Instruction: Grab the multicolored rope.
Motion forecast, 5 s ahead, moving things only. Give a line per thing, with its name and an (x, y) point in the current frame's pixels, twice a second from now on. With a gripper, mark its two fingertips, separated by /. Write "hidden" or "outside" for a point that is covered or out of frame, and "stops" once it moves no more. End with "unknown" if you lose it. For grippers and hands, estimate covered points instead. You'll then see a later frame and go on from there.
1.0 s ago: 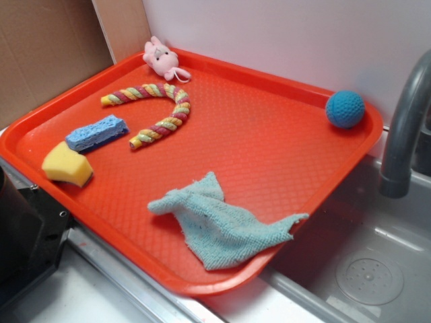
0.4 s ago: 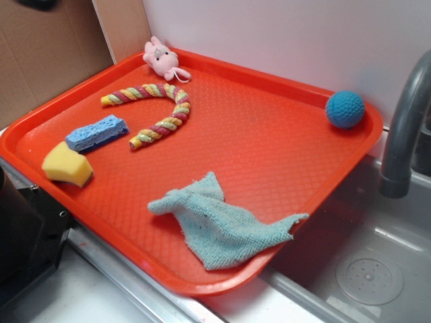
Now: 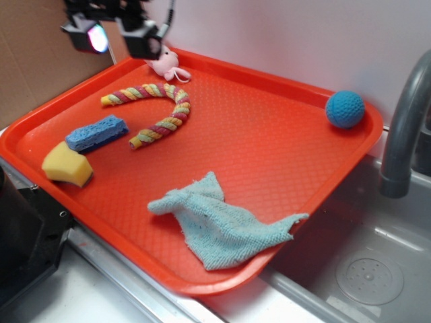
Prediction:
multicolored rope: (153, 112) (153, 112) (154, 112) (140, 117) (137, 118) stops
blue sponge: (97, 134) (97, 134) (97, 134) (96, 133) (96, 133) (96, 133) (96, 133) (94, 134) (92, 134) (91, 133) (88, 137)
robot's right gripper: (107, 54)/(151, 57) (143, 101)/(185, 100) (147, 113)/(176, 112) (94, 95)/(106, 97) (52, 68)/(66, 70) (129, 50)/(165, 49) (137, 98)/(181, 96) (120, 119)/(166, 116) (121, 119)/(166, 116) (135, 121)/(160, 120) (119, 112)/(131, 113)

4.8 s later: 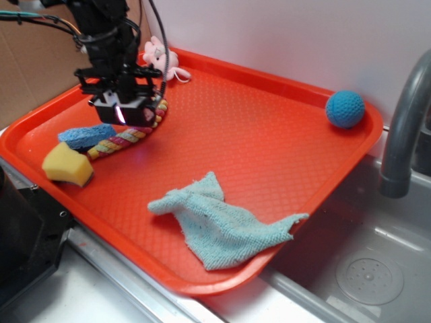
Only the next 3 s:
multicolored rope: (133, 119) (133, 119) (133, 119) (133, 119) (133, 119) (112, 95) (77, 55)
robot's right gripper: (129, 121)/(143, 121) (110, 79)/(122, 79) (99, 77)/(132, 77) (114, 90)/(156, 91) (144, 117)/(180, 120) (139, 112)/(157, 113) (93, 35)/(112, 35)

